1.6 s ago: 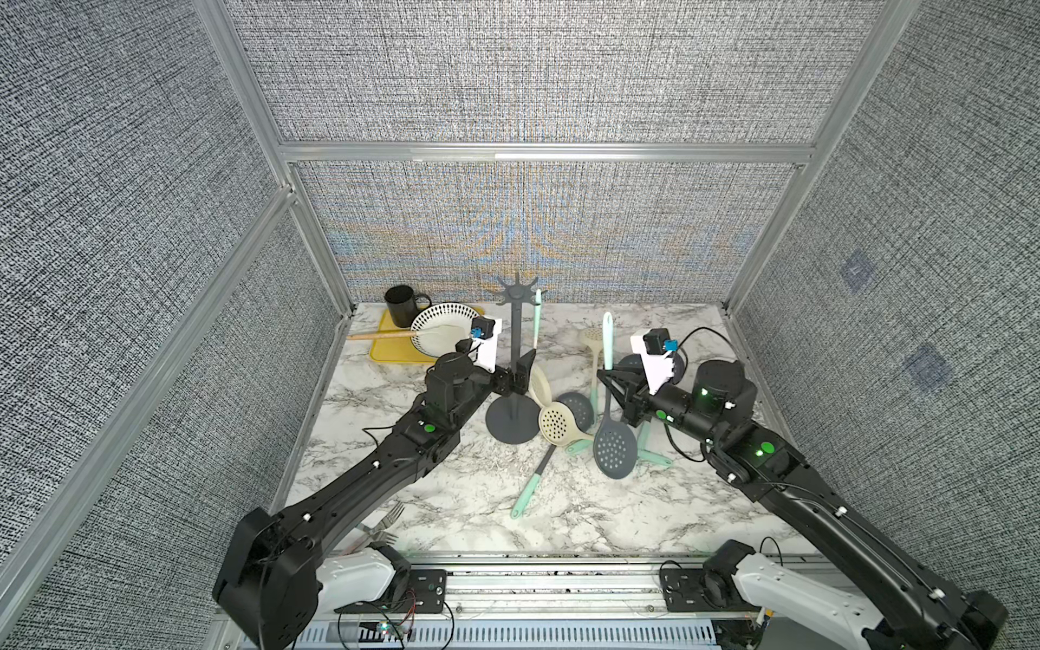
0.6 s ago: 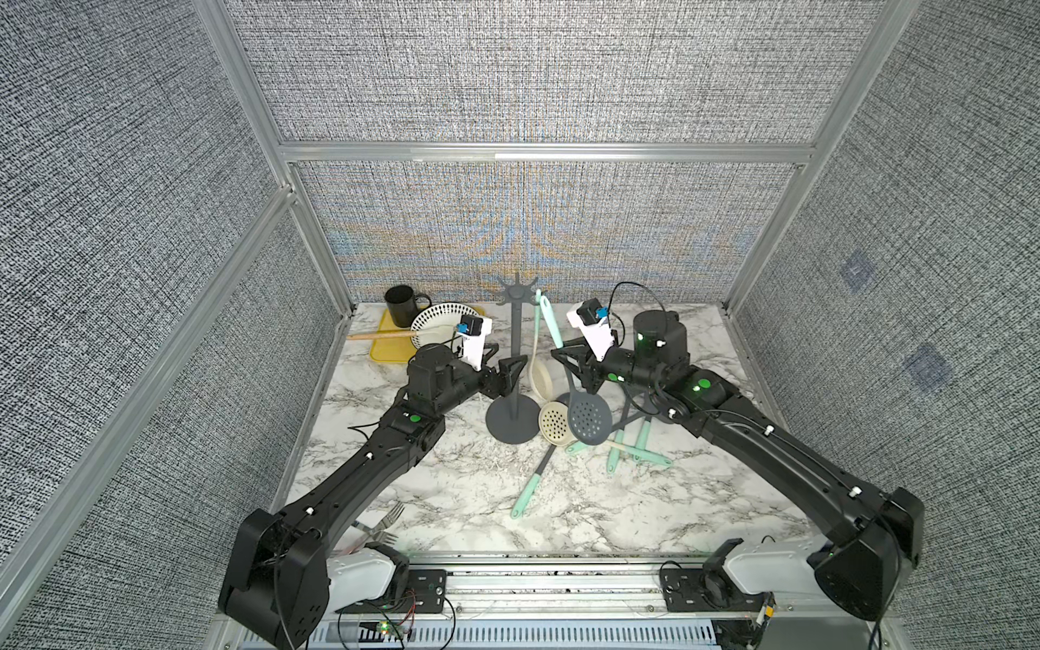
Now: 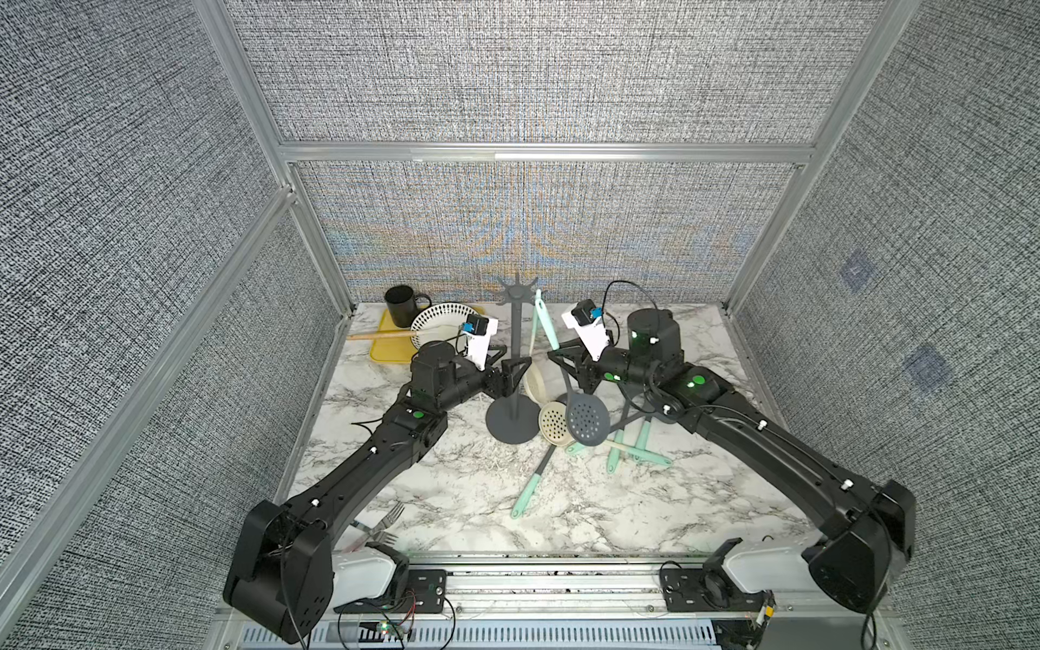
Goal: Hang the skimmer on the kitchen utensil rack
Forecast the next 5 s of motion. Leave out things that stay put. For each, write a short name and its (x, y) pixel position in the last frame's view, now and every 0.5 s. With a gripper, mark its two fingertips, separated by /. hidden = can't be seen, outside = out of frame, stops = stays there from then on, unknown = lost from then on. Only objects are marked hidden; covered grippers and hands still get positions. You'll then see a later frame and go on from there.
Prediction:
gray skimmer with mint handle: (572, 383) (557, 378) (541, 372) stops
gray skimmer with mint handle: (630, 421) (630, 421) (630, 421) (630, 421) (630, 421) (630, 421) (630, 421) (627, 419) (626, 416) (672, 398) (696, 353)
robot's left gripper: (507, 348)/(530, 360) (507, 349)/(530, 362) (466, 366)/(505, 375) (473, 396)/(512, 409) (521, 443)/(555, 470) (596, 440)/(621, 476) (613, 420)/(638, 449) (613, 426)/(637, 455) (610, 428)/(635, 456) (613, 425)/(638, 453) (601, 402)/(635, 425)
robot's right gripper: (549, 354)/(553, 349) (542, 355)/(545, 350) (531, 358)/(541, 347) (562, 376)/(580, 359) (611, 423)/(633, 422) (658, 440)/(672, 453) (641, 413)/(648, 423) (630, 415)/(637, 426) (628, 408)/(629, 410) (663, 391)/(665, 393) (687, 345)/(690, 345)

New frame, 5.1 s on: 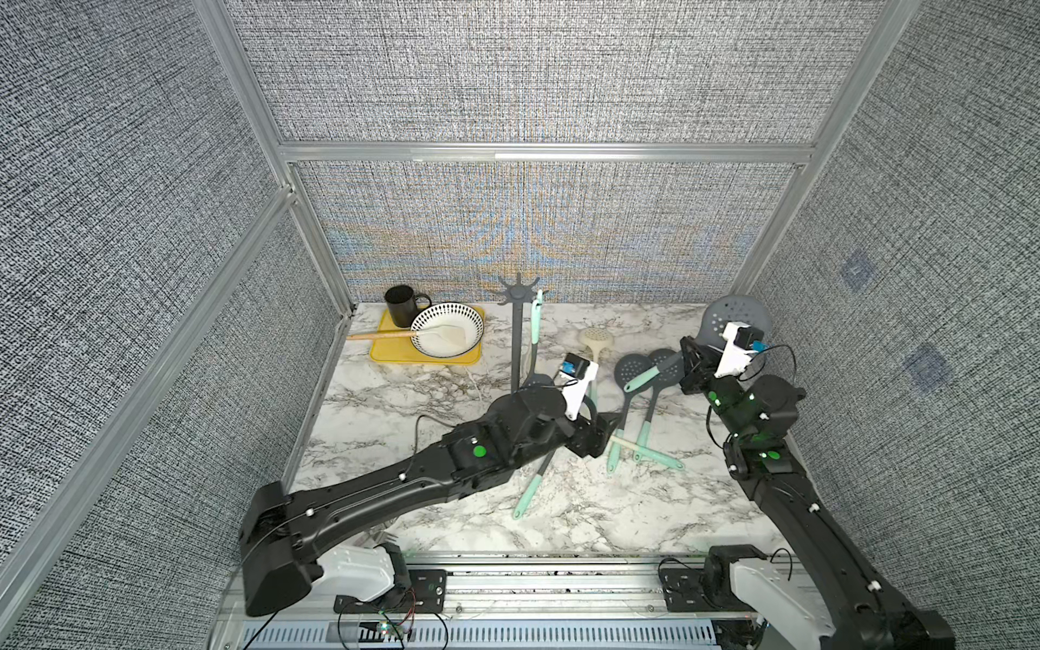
gray skimmer with mint handle: (699, 343) (682, 354) (668, 362) (647, 368) (557, 403) (551, 409) (550, 412) (548, 413) (531, 414) (502, 419) (486, 424)
robot's left gripper: (585, 396)/(620, 416) (541, 385)/(571, 384) (571, 374)/(594, 361) (513, 324)/(539, 309) (496, 342)/(532, 341) (555, 348)/(589, 359) (569, 337)/(601, 352) (580, 357)/(596, 366) (583, 362)/(590, 366) (538, 366)/(545, 370) (510, 377)/(517, 382)
robot's right gripper: (682, 339)/(685, 338) (641, 360)/(644, 356) (630, 361)/(633, 356) (610, 353)/(613, 349) (552, 392)/(552, 389) (550, 397)/(550, 396) (547, 401)/(547, 399) (547, 399)/(547, 398) (546, 402)/(544, 398) (570, 426)/(576, 396) (566, 400)/(604, 356)

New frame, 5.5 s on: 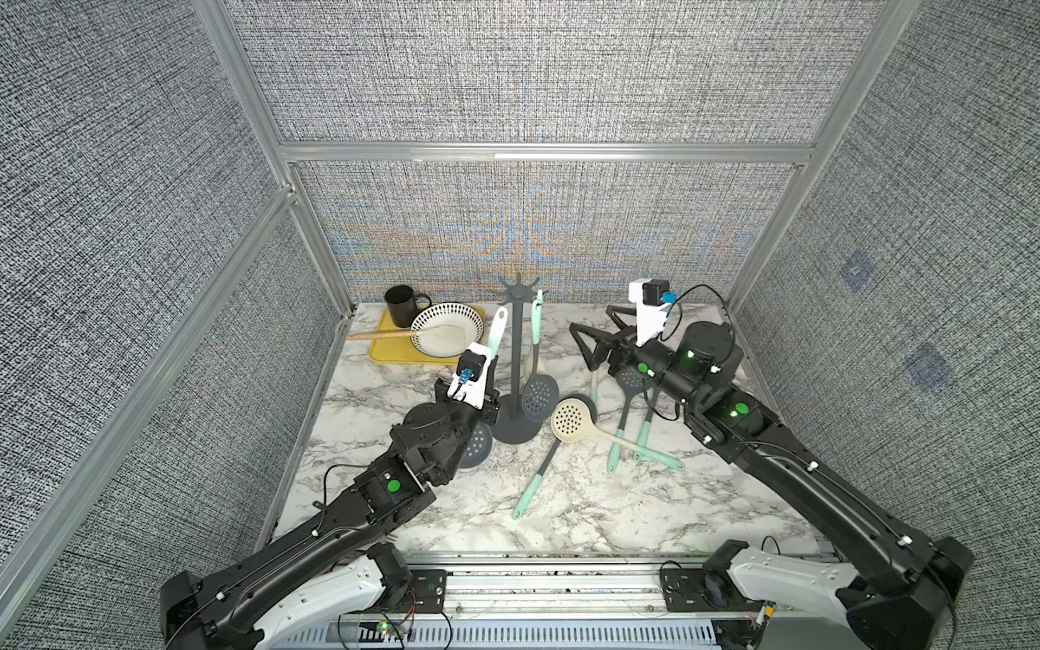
robot's right gripper: (571, 326)/(605, 310) (576, 335)/(607, 320) (576, 345)/(606, 330) (576, 347)/(606, 332) (576, 347)/(606, 332) (576, 349)/(605, 334) (573, 349)/(603, 335) (572, 349)/(601, 335) (570, 342)/(598, 327) (557, 289)/(588, 275) (521, 296)/(549, 279)

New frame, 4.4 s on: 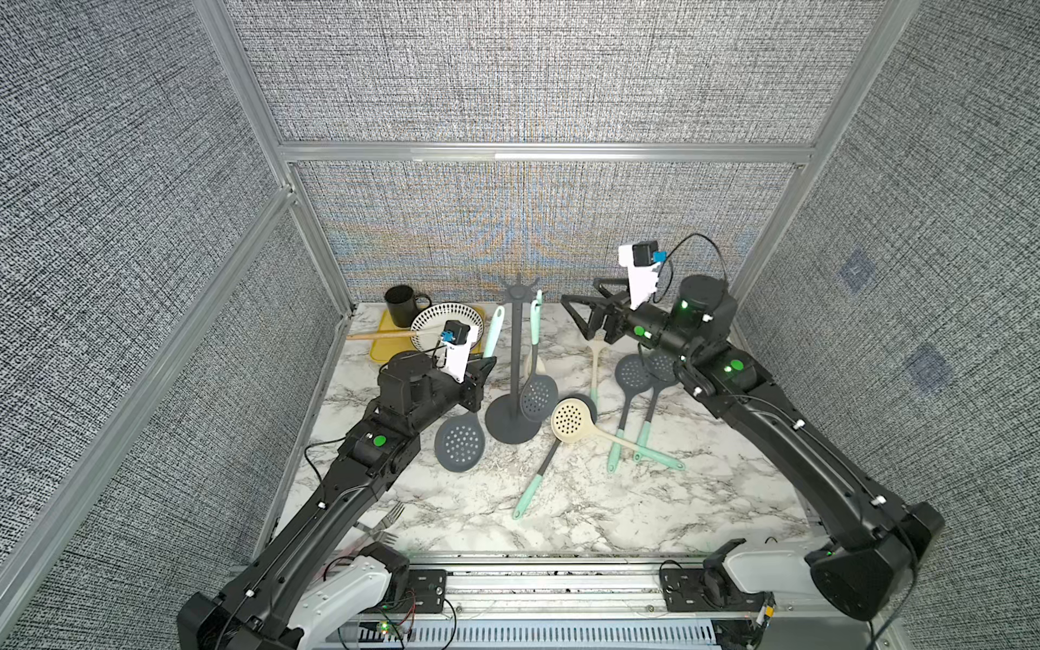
gray skimmer with mint handle: (470, 400) (468, 394) (466, 388) (468, 388) (480, 387) (493, 376) (501, 366) stops
robot's left gripper: (488, 356)/(494, 359) (477, 357)/(483, 360) (485, 345)/(491, 348) (485, 344)/(491, 347) (492, 349)/(498, 353) (472, 342)/(512, 360) (468, 412)/(512, 423) (525, 435)/(565, 456) (538, 433)/(574, 454) (591, 434)/(618, 479) (603, 435)/(626, 484)
robot's right gripper: (563, 297)/(594, 282) (525, 292)/(554, 275) (520, 304)/(550, 285) (521, 306)/(551, 287) (520, 308)/(550, 289) (541, 315)/(573, 292) (603, 393)/(640, 395) (636, 420)/(665, 430) (630, 437)/(656, 444) (653, 449)/(674, 479) (655, 441)/(669, 467)

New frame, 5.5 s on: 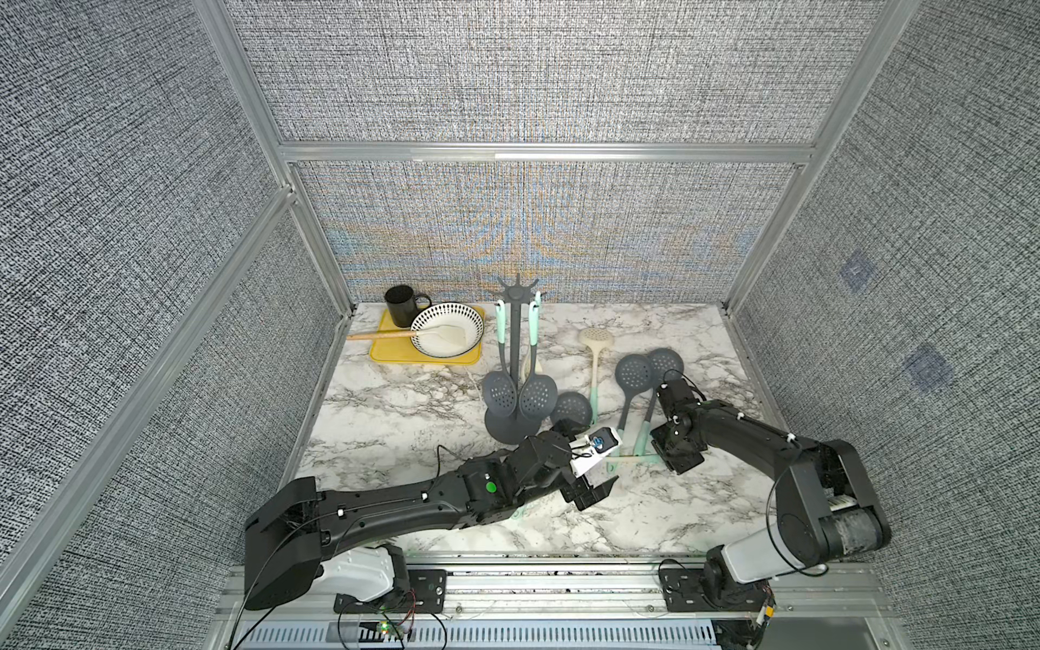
cream skimmer with mint handle: (611, 461) (621, 473) (658, 434) (660, 406) (655, 407) (634, 400) (608, 400) (608, 413) (609, 420) (615, 407) (576, 407)
robot's left gripper: (589, 429)/(615, 476) (574, 418)/(605, 461) (585, 388)/(621, 422) (621, 389)/(652, 424) (647, 415)/(650, 419) (632, 413)/(636, 419) (601, 416)/(603, 422) (610, 427)/(611, 434) (612, 432)/(612, 439) (578, 395)/(598, 445) (464, 386)/(501, 401)
robot's right gripper: (663, 458)/(670, 468) (674, 438)/(677, 442) (694, 370)/(698, 372) (683, 342)/(687, 341) (678, 346)/(681, 346) (669, 357)/(693, 344) (643, 425)/(634, 370) (612, 401)/(604, 359) (609, 403)/(601, 380) (615, 385)/(614, 377) (552, 378)/(558, 374)

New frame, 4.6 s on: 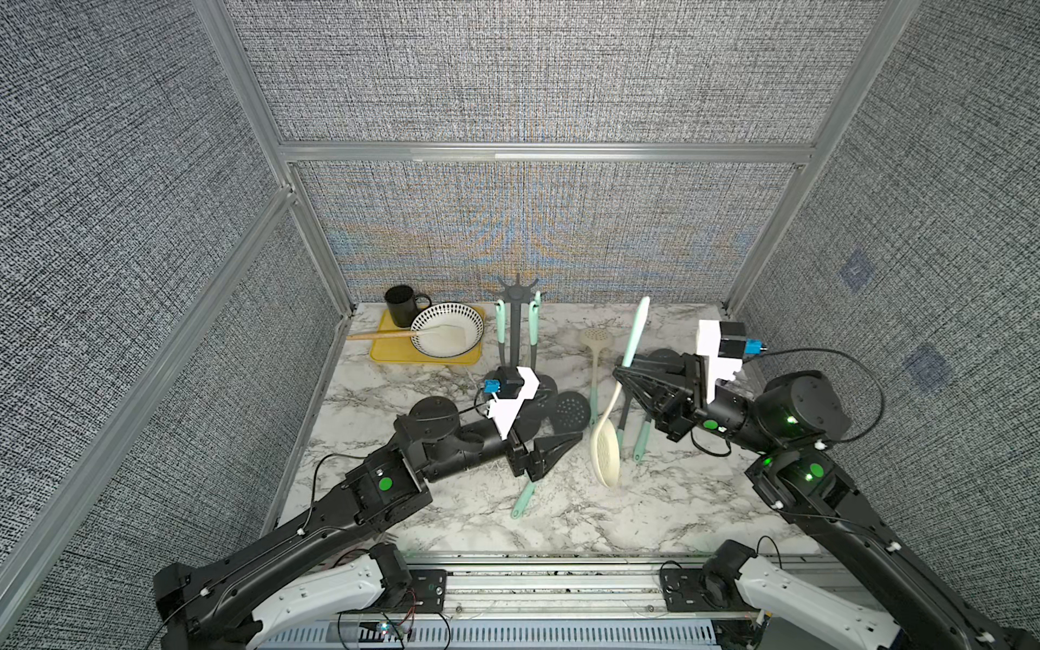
cream skimmer with mint handle: (616, 403) (566, 408) (530, 412) (520, 412) (522, 405) (518, 400) (520, 392) (518, 383) stops
robot's left gripper: (553, 392)/(580, 434) (455, 382)/(491, 391) (459, 362)/(489, 368) (457, 361)/(491, 373) (456, 365)/(490, 379) (458, 365)/(493, 380) (455, 362)/(491, 379) (451, 364)/(488, 380) (450, 372)/(489, 385) (511, 425)/(552, 453) (582, 441)/(623, 470)
robot's right gripper: (613, 367)/(615, 360) (547, 375)/(553, 372) (518, 366)/(525, 365) (513, 365)/(520, 364) (515, 357)/(523, 356) (514, 356)/(521, 355) (519, 350)/(526, 349) (504, 353)/(529, 348) (518, 364)/(561, 354) (615, 387)/(655, 394) (650, 412)/(676, 423)

